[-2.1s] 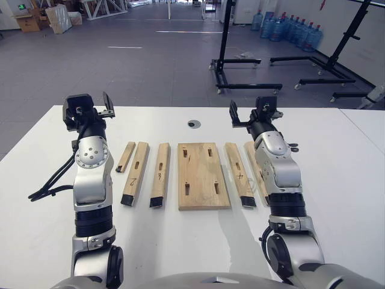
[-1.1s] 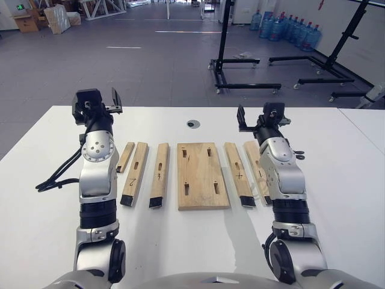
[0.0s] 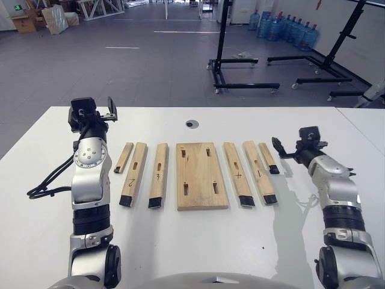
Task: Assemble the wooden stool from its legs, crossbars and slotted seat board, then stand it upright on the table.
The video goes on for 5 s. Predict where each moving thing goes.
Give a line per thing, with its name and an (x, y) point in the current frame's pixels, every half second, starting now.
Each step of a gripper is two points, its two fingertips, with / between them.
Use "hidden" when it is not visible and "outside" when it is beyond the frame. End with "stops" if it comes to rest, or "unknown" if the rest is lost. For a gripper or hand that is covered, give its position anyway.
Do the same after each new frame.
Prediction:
short wooden crossbar: (269, 158) (269, 158) (269, 157) (273, 155) (259, 127) (207, 113) (193, 118) (193, 119) (194, 120) (191, 120) (188, 120)
left gripper: (71, 106)/(109, 96) (75, 106)/(112, 97) (75, 107)/(114, 98) (76, 107)/(115, 98) (119, 100)/(144, 94) (181, 96)/(186, 95) (185, 99)/(192, 100) (184, 99)/(198, 103) (183, 99)/(203, 107) (184, 104)/(200, 109) (185, 109)/(197, 111)
right gripper: (273, 137)/(307, 134) (263, 157)/(291, 153) (266, 160)/(280, 157) (270, 158)/(281, 156) (255, 132)/(266, 129) (203, 119)/(212, 114) (188, 127)/(197, 121) (189, 128)/(197, 121) (190, 129)/(198, 121) (188, 129)/(196, 122) (186, 130)/(194, 122)

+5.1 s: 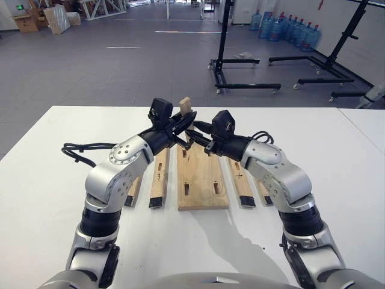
short wooden crossbar: (188, 120) (149, 110) (119, 141) (120, 145) (121, 149) (122, 152) (126, 151) (129, 153) stops
left gripper: (185, 110)/(197, 111) (144, 104)/(155, 102) (112, 132)/(120, 131) (113, 137)/(121, 135) (114, 141)/(122, 139) (115, 145)/(123, 143) (119, 144)/(128, 143) (123, 147)/(132, 144) (124, 144)/(134, 142) (117, 135)/(135, 132) (115, 95)/(137, 92)
right gripper: (185, 130)/(193, 122) (208, 141)/(224, 128) (218, 129)/(244, 125) (217, 131)/(242, 126) (216, 132)/(240, 128) (215, 133)/(239, 129) (213, 134)/(238, 129) (212, 135)/(236, 130) stops

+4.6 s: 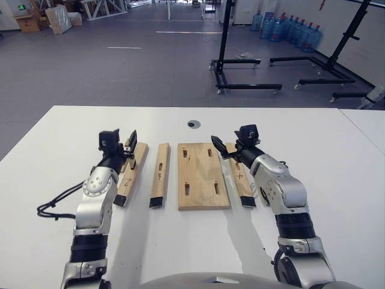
short wooden crossbar: (131, 154) (131, 154) (133, 155) (129, 153) (129, 153) (130, 153) (130, 153) (131, 153) (131, 154) (105, 100) (123, 70)
wooden leg marked 2: (131, 174) (131, 174) (132, 175) (130, 175) (130, 175) (131, 175) (131, 175) (131, 175) (131, 175) (120, 122) (155, 91)
left gripper: (115, 133)/(135, 129) (114, 86)/(138, 83) (126, 112)/(145, 115) (62, 20)/(93, 21) (95, 116)/(119, 120) (115, 174)/(136, 180) (116, 176)/(136, 181) (118, 179)/(137, 181) (120, 180)/(136, 181) (113, 134)/(127, 132) (146, 110)/(157, 108)
right gripper: (211, 135)/(235, 131) (210, 135)/(234, 131) (212, 136)/(236, 132) (215, 133)/(239, 130) (227, 139)/(253, 136) (233, 142)/(259, 140) (230, 141)/(255, 139) (226, 140)/(251, 138) (223, 139)/(249, 137) (223, 137)/(248, 134) (227, 89)/(240, 94)

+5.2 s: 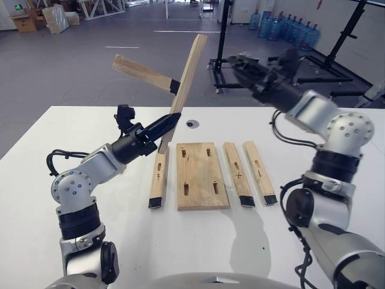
short wooden crossbar: (146, 75) (154, 83) (161, 91) (163, 93) (164, 94) (169, 96) (185, 99) (208, 96) (206, 98) (204, 100) (199, 113)
wooden leg marked 2: (182, 94) (189, 103) (195, 111) (197, 113) (198, 114) (202, 116) (215, 114) (235, 106) (235, 105) (235, 104) (231, 115)
left gripper: (172, 114)/(181, 113) (176, 123)/(185, 122) (179, 131)/(189, 131) (181, 133)/(191, 133) (182, 134)/(192, 134) (180, 133)/(191, 133) (170, 124)/(181, 122) (152, 138)/(167, 134) (155, 140)/(171, 136) (158, 142)/(174, 138) (160, 142)/(176, 139)
right gripper: (229, 58)/(234, 69) (213, 66)/(215, 80) (197, 74)/(196, 92) (194, 75)/(193, 91) (195, 77)/(193, 88) (198, 81)/(197, 89) (210, 87)/(214, 93) (225, 89)/(232, 90) (224, 93)/(229, 89) (222, 98)/(227, 88) (217, 111)/(220, 99)

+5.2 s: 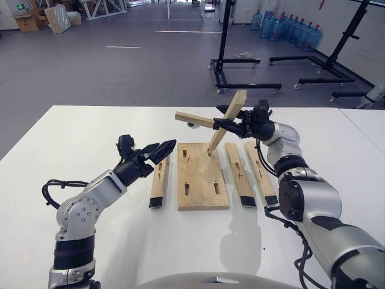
short wooden crossbar: (197, 120) (195, 129) (196, 128) (197, 128) (196, 129) (195, 132) (195, 135) (195, 136) (195, 134) stops
wooden leg marked 2: (227, 122) (223, 128) (224, 128) (225, 129) (225, 130) (223, 134) (222, 138) stops
slotted wooden seat board: (202, 176) (202, 176) (202, 176) (200, 179) (198, 184) (193, 187) (188, 190) (186, 190) (184, 189) stops
left gripper: (160, 143)/(176, 140) (162, 144)/(178, 141) (163, 145)/(180, 143) (164, 146)/(180, 143) (167, 145)/(183, 143) (168, 146)/(184, 144) (169, 147)/(185, 145) (161, 142)/(178, 139) (148, 132)/(166, 129) (136, 123)/(154, 118) (93, 128)/(121, 120)
right gripper: (213, 119)/(216, 107) (208, 129)/(210, 115) (209, 128)/(212, 114) (211, 127)/(214, 115) (211, 127)/(213, 116) (210, 131)/(212, 121) (210, 135)/(211, 126) (221, 137)/(224, 127) (241, 137)/(248, 126) (260, 138)/(271, 125) (260, 154)/(277, 145)

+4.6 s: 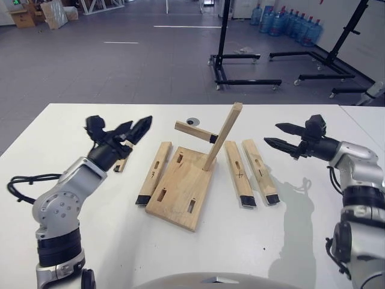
wooden leg marked 1: (260, 173) (260, 173) (260, 173) (260, 173) (277, 162) (238, 143) (200, 124) (168, 109) (169, 109) (169, 111) (168, 114)
left gripper: (133, 121)/(152, 116) (83, 129)/(113, 121) (33, 137)/(75, 125) (39, 138)/(79, 126) (59, 135)/(99, 119) (104, 116)/(125, 100) (149, 97)/(152, 81) (185, 83)/(174, 67) (183, 85)/(176, 73) (179, 86)/(175, 77) (176, 87)/(173, 79)
right gripper: (264, 138)/(276, 125) (259, 158)/(277, 150) (253, 177)/(279, 175) (257, 183)/(273, 181) (272, 173)/(287, 172) (243, 163)/(256, 159) (213, 153)/(225, 145) (190, 145)/(199, 135) (189, 145)/(198, 135) (192, 148)/(197, 137) (199, 154)/(196, 140)

